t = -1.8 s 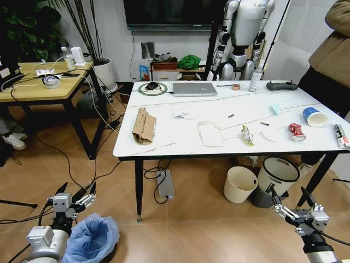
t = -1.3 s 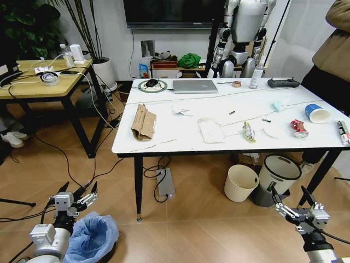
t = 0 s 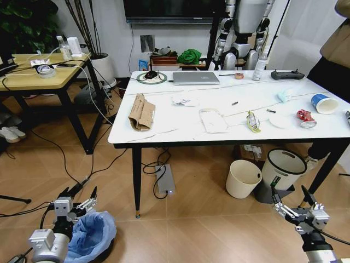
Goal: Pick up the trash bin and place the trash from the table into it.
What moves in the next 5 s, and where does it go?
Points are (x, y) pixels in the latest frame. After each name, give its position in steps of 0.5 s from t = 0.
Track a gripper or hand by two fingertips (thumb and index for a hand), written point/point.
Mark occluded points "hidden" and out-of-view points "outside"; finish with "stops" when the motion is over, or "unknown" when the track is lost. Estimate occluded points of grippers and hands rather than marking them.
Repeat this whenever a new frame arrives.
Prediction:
black trash bin with blue liner: (86, 239) (85, 238) (82, 236) (80, 234) (79, 232) (77, 231) stops
flattened brown cardboard box: (142, 113) (141, 109) (141, 105) (140, 100) (139, 96) (138, 91) (138, 88) stops
crumpled white tissue: (184, 100) (184, 97) (185, 92) (185, 89) (186, 84) (186, 80) (186, 77) stops
robot's left gripper: (69, 189)/(95, 188) (71, 197)/(96, 196) (69, 197)/(95, 195) (66, 202)/(92, 198) (68, 203)/(93, 200) (67, 207)/(92, 203) (60, 212)/(85, 208) (39, 232)/(63, 223) (32, 240)/(56, 230) (35, 237)/(58, 227) (37, 242)/(60, 232)
robot's right gripper: (301, 188)/(275, 189) (291, 183)/(266, 183) (287, 183)/(262, 183) (288, 182)/(263, 183) (284, 185)/(260, 186) (281, 187)/(257, 188) (280, 188)/(256, 189) (268, 193)/(246, 193) stops

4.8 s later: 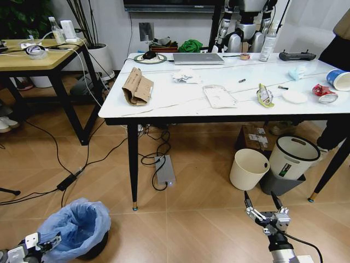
black trash bin with blue liner: (75, 231) (75, 231) (75, 231) (75, 231) (76, 231) (77, 231) (80, 231) (103, 221) (125, 221) (135, 220) (134, 220)
flattened brown cardboard box: (138, 87) (138, 87) (138, 87) (138, 87) (138, 87) (138, 87) (138, 87) (138, 87) (138, 88) (138, 91) (139, 96)
crumpled white tissue: (186, 76) (186, 76) (186, 76) (186, 76) (186, 76) (186, 76) (186, 76) (186, 76) (186, 77) (186, 80) (186, 85)
robot's left gripper: (35, 243)/(59, 233) (39, 243)/(62, 233) (42, 242)/(64, 232) (44, 245)/(66, 234) (48, 242)/(62, 236) (54, 239)/(57, 238) (57, 238)/(57, 238) (80, 215)/(81, 215) (100, 215)/(100, 215) (110, 203)/(110, 203) (110, 203)/(110, 204)

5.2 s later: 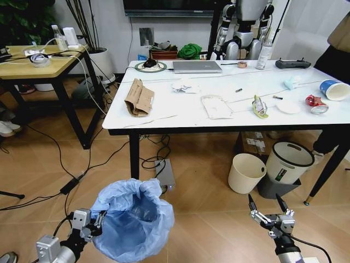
flattened brown cardboard box: (139, 99) (140, 103) (141, 107) (141, 112) (142, 115) (143, 119) (143, 123) (143, 126) (144, 130) (145, 134) (145, 136)
crumpled white tissue: (185, 87) (185, 91) (185, 95) (184, 99) (184, 102) (183, 106) (183, 109) (183, 113) (183, 116) (183, 120) (183, 122)
robot's left gripper: (108, 205)/(108, 205) (108, 207)/(108, 207) (110, 212)/(110, 212) (109, 222)/(109, 222) (110, 222)/(110, 222) (110, 219)/(110, 219) (105, 213)/(105, 213) (106, 213)/(106, 213) stops

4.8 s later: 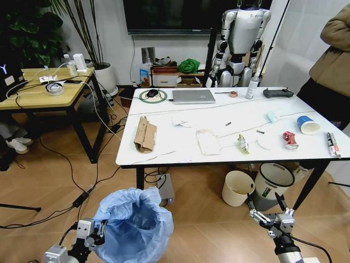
black trash bin with blue liner: (135, 226) (134, 225) (124, 227) (114, 227) (108, 226) (104, 225) (100, 224) (96, 222) (96, 222) (96, 221) (99, 219)
robot's left gripper: (108, 215)/(109, 215) (108, 214)/(108, 214) (97, 216)/(97, 216) (87, 222)/(88, 222) (81, 222)/(81, 222) (79, 223)/(80, 223) (68, 222)/(68, 222) (65, 220)/(65, 220) (65, 220)/(65, 220) (64, 218)/(64, 218) (65, 216)/(66, 216)
robot's right gripper: (274, 195)/(250, 196) (270, 191)/(246, 194) (238, 161)/(217, 164) (200, 151)/(179, 154) (170, 140)/(150, 144) (158, 133)/(137, 138) (148, 135)/(129, 141) (147, 136)/(129, 142) (148, 137)/(131, 144) (143, 139)/(135, 142) (140, 145)/(140, 145)

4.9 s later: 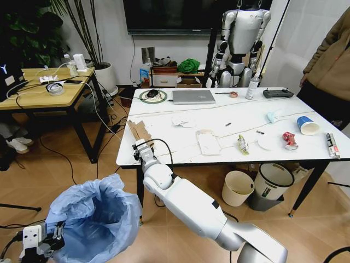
black trash bin with blue liner: (96, 220) (110, 214) (119, 211) (118, 215) (115, 212) (110, 208) (109, 207) (107, 206) (113, 207) (119, 207) (123, 207)
flattened brown cardboard box: (142, 137) (141, 120) (144, 114) (133, 129) (89, 152) (72, 173) (77, 174) (81, 175) (103, 190) (124, 205) (137, 213)
human hand on the left: (302, 84)/(300, 87) (299, 78)/(297, 80) (295, 76)/(292, 78) (287, 87)/(282, 87) (289, 90)/(282, 89) stops
robot's left gripper: (64, 217)/(64, 217) (81, 209)/(81, 209) (91, 204)/(91, 204) (91, 216)/(91, 216) (88, 210)/(88, 210) (84, 208)/(84, 208) (81, 207)/(81, 207) (81, 207)/(81, 207) (81, 207)/(81, 207) (86, 207)/(86, 207) (98, 204)/(98, 204)
robot's right gripper: (140, 145)/(140, 145) (135, 128)/(135, 128) (159, 121)/(159, 121) (156, 140)/(156, 140) (114, 167)/(114, 167) (105, 188)/(105, 188) (114, 189)/(113, 189) (112, 191)/(112, 191) (117, 189)/(110, 198) (128, 170)/(112, 189) (190, 128)/(171, 130)

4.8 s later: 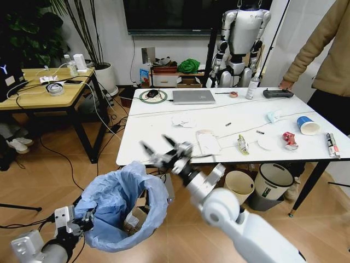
black trash bin with blue liner: (122, 208) (123, 206) (122, 204) (118, 205) (116, 205) stops
flattened brown cardboard box: (137, 214) (136, 213) (135, 212) (132, 211) (131, 211) (131, 210) stops
robot's left gripper: (95, 205)/(95, 205) (98, 201)/(98, 201) (94, 201)/(95, 201) (89, 202)/(89, 202) stops
robot's right gripper: (162, 137)/(144, 144) (197, 116)/(179, 118) (189, 115)/(172, 117) (184, 112)/(168, 114) (184, 117)/(168, 119) (188, 120)/(173, 122) (189, 120)/(174, 122) (188, 120)/(173, 123) (185, 121)/(175, 123) (181, 122)/(179, 122) (177, 121)/(177, 121)

